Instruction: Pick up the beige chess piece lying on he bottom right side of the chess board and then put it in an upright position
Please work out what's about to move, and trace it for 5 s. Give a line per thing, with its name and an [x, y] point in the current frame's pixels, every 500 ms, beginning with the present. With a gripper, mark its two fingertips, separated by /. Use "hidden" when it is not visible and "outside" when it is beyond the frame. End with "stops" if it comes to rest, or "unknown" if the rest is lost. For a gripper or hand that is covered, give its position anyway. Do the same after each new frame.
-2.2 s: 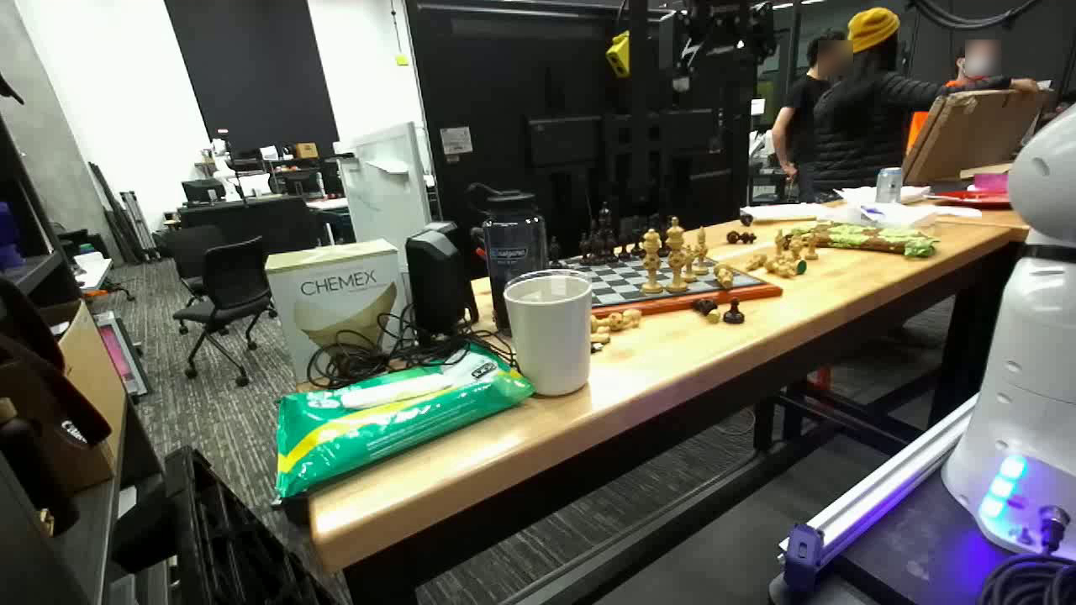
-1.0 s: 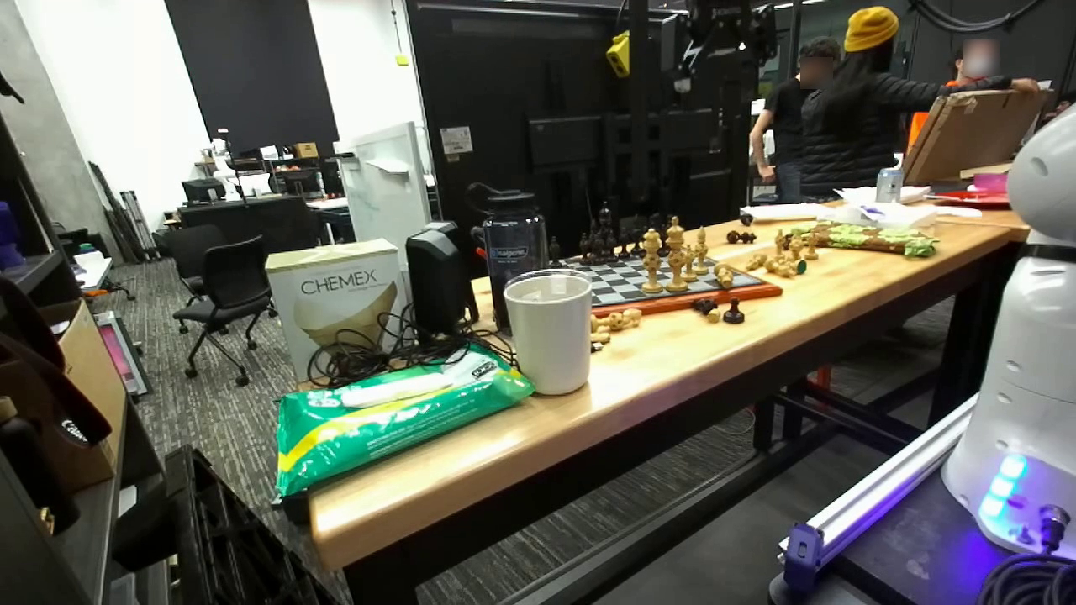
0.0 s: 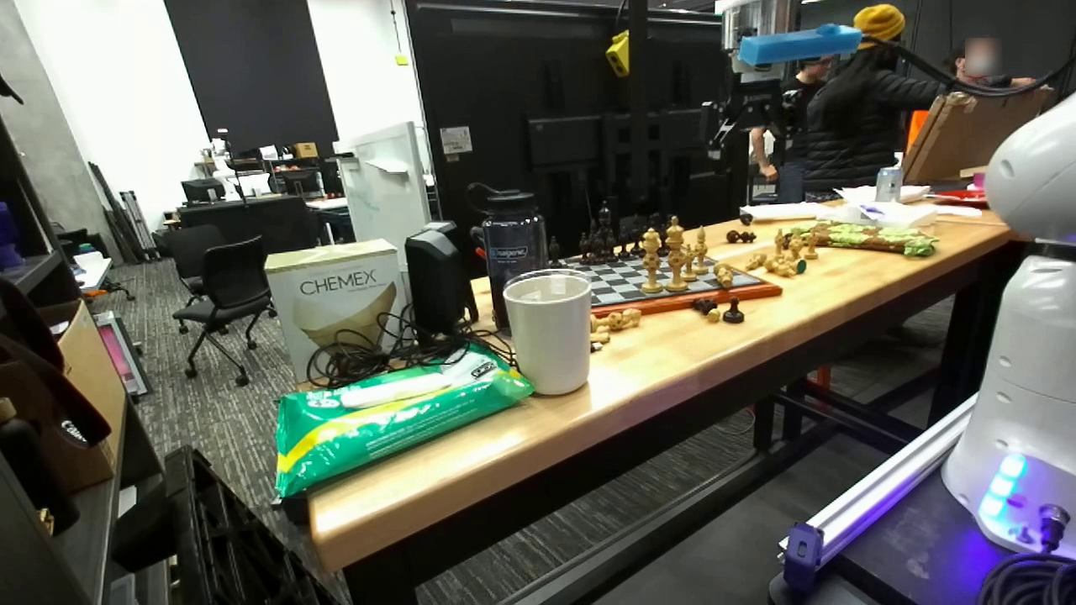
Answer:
gripper: [775, 168]/[722, 176] [782, 185]/[729, 192] [779, 194]/[726, 201] [770, 227]/[716, 230] [768, 246]/[714, 247] [764, 260]/[710, 259] [761, 272]/[708, 270] [760, 284]/[711, 282] [741, 285]/[722, 284] stops

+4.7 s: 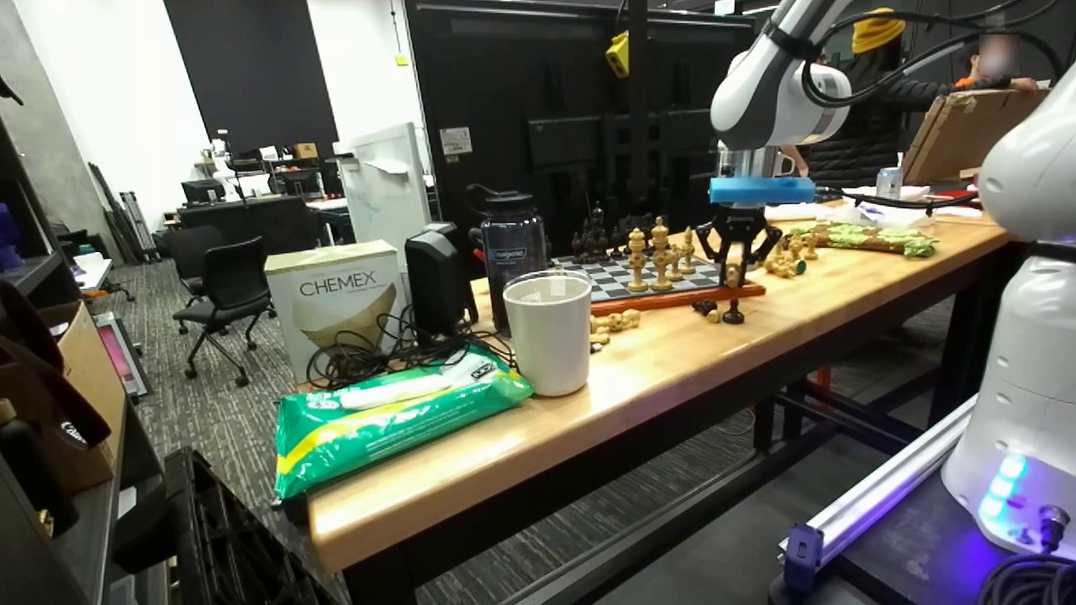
beige chess piece: [731, 276] [731, 276] [735, 262] [728, 240] [735, 239] [734, 241] [731, 244] [728, 247] [725, 245] stops
gripper: [739, 284]/[723, 284] [739, 286]/[723, 286] [743, 280]/[726, 280] [729, 261]/[713, 258] [744, 250]/[727, 245] [739, 254]/[722, 247] [739, 254]/[722, 247] [737, 251]/[721, 245] stops

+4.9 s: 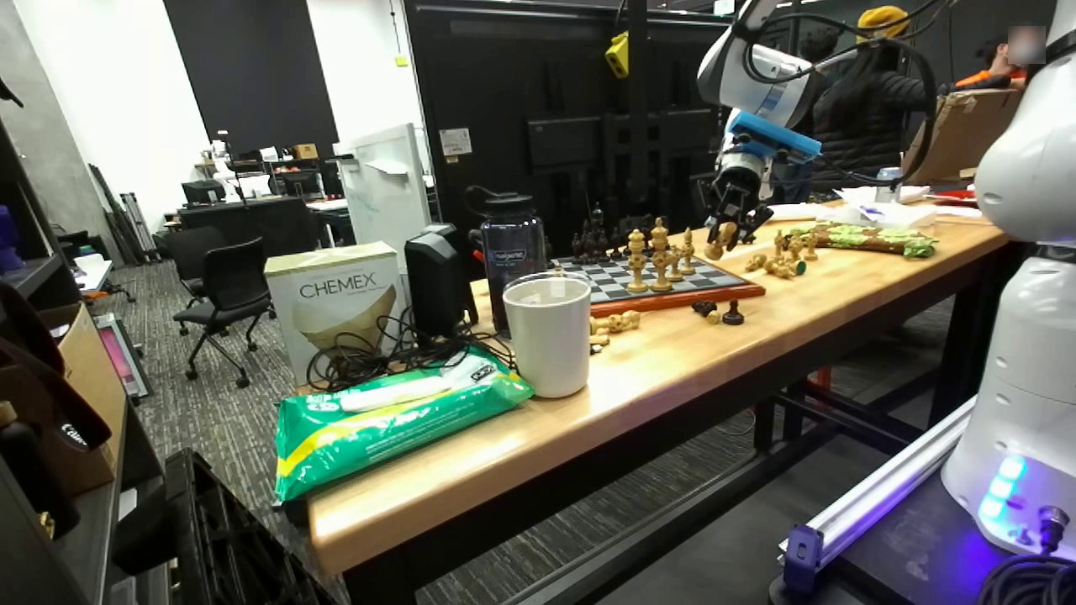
gripper: [729, 247]/[714, 241] [728, 251]/[713, 244] [734, 248]/[719, 241] [737, 248]/[722, 242] [733, 258]/[718, 252] [733, 262]/[717, 256] [747, 262]/[707, 248] [751, 258]/[703, 240] [761, 242]/[711, 228] [771, 221]/[721, 215] [769, 210]/[723, 212]

